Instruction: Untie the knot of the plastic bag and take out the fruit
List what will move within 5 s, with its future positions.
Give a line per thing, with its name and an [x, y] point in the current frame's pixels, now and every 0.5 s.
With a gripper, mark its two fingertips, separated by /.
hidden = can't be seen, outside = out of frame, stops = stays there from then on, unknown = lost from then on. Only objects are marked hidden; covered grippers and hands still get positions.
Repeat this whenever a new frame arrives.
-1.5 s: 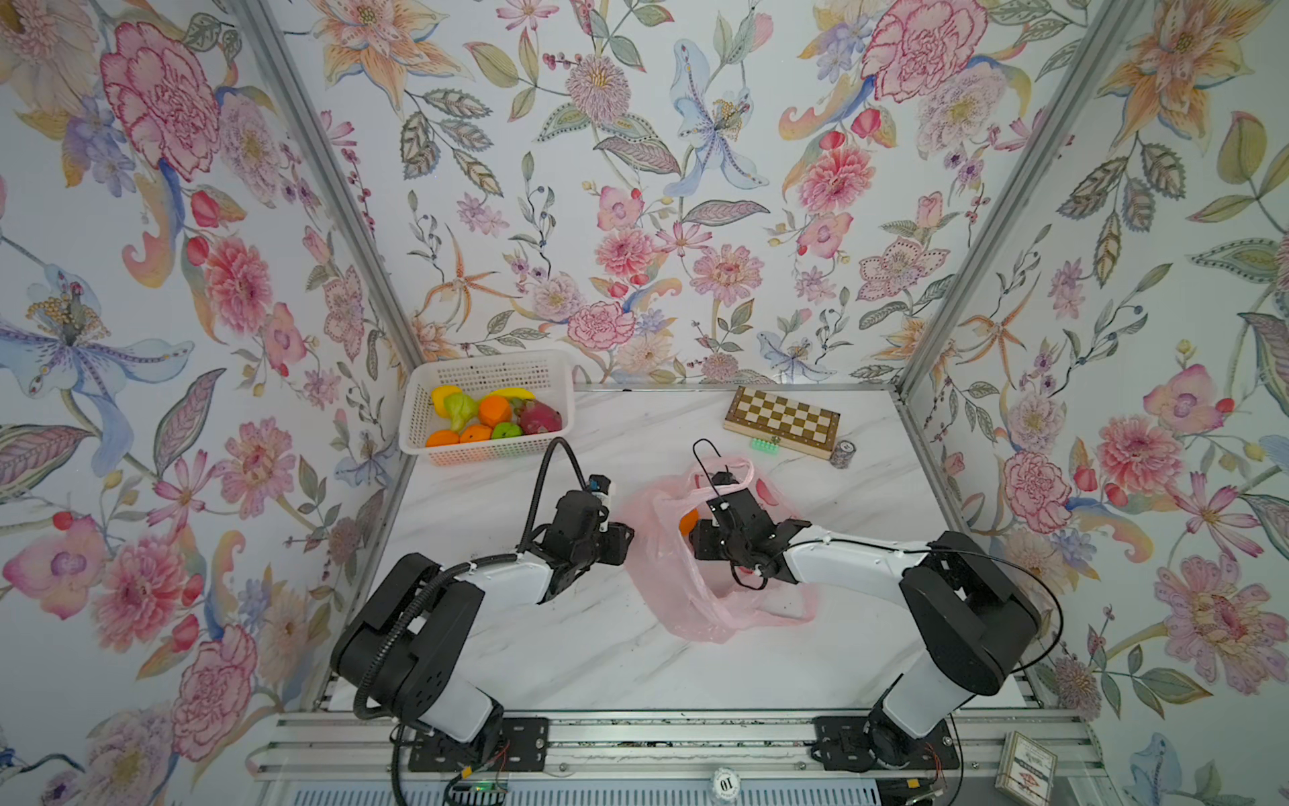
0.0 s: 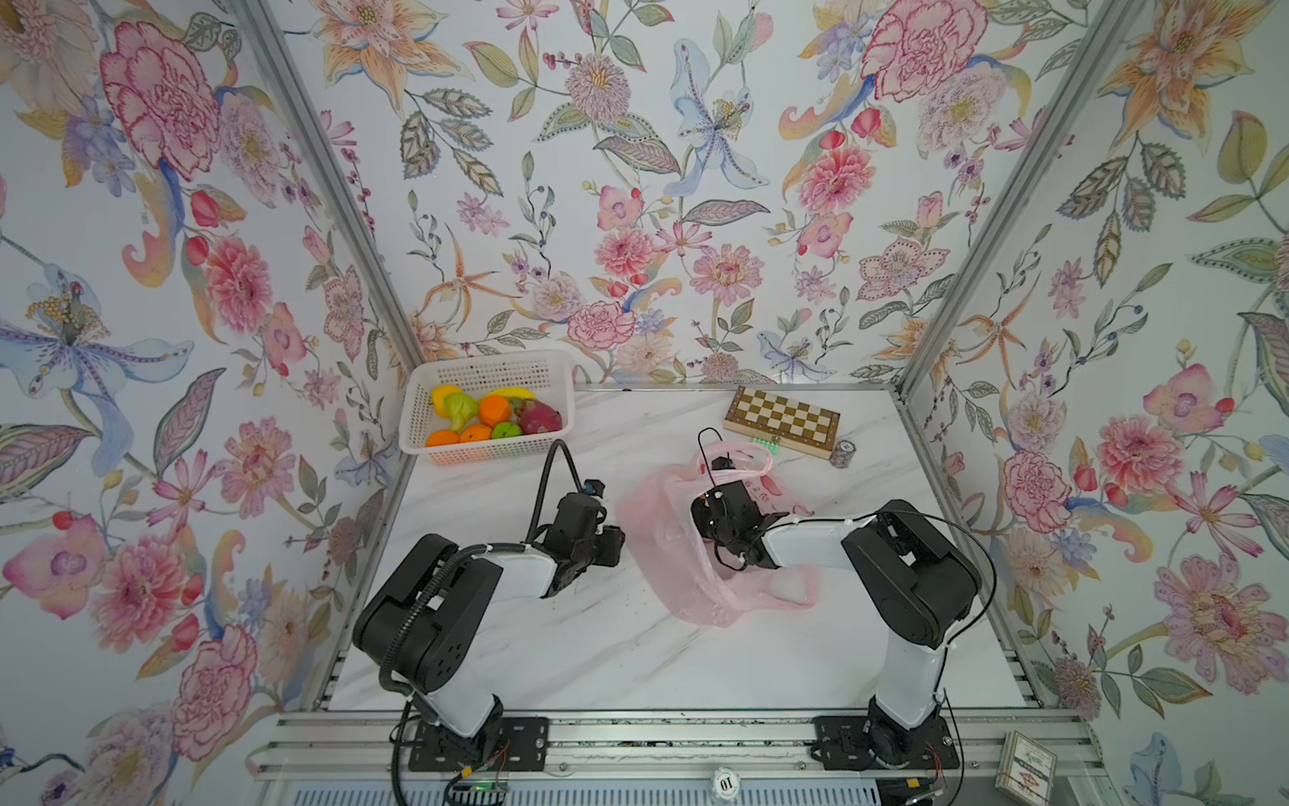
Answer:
orange fruit: hidden [727, 509] [754, 505] [797, 477] [786, 435] [710, 419] [675, 428] [604, 381] hidden [497, 401] [500, 401]
robot's left gripper: [604, 535]/[623, 537] [601, 534]/[621, 536] [605, 503]/[632, 507] [616, 453]/[649, 471] [648, 418]/[675, 471] [678, 393]/[692, 458] [685, 411]/[691, 449] [596, 358]/[618, 387] [484, 339]/[513, 343] [479, 383]/[503, 377] [472, 396]/[513, 387]
robot's right gripper: [679, 510]/[696, 513] [697, 513]/[713, 516] [736, 516]/[750, 522] [802, 506]/[815, 516] [780, 429]/[790, 438] [692, 433]/[701, 438] [668, 444]/[679, 450] [733, 409]/[757, 426] [742, 410]/[767, 430] [751, 412]/[776, 432] [785, 407]/[813, 432]

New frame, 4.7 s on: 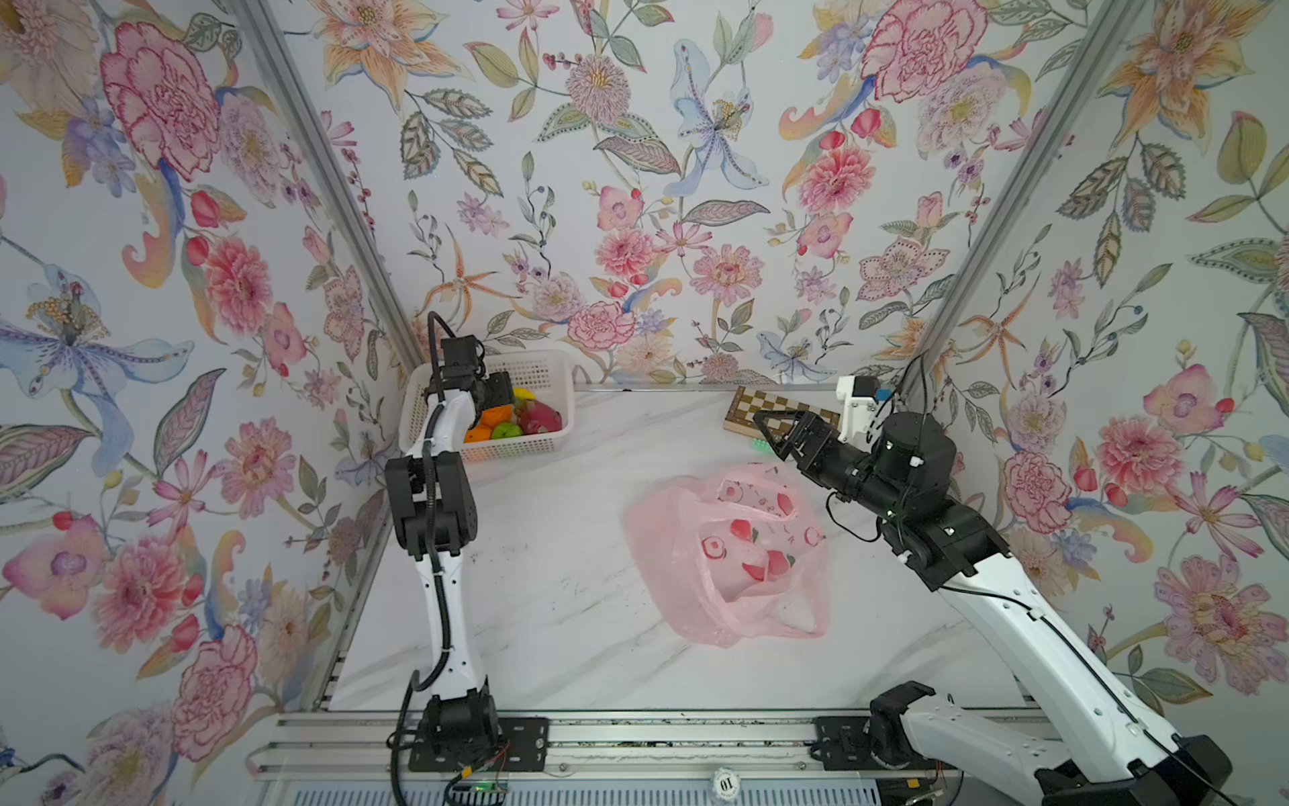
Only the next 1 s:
robot's left gripper: [480, 393]/[509, 386] [462, 386]/[505, 374] [471, 489]/[523, 483]
robot's right gripper: [757, 415]/[783, 436] [842, 415]/[873, 449] [866, 501]/[913, 526]

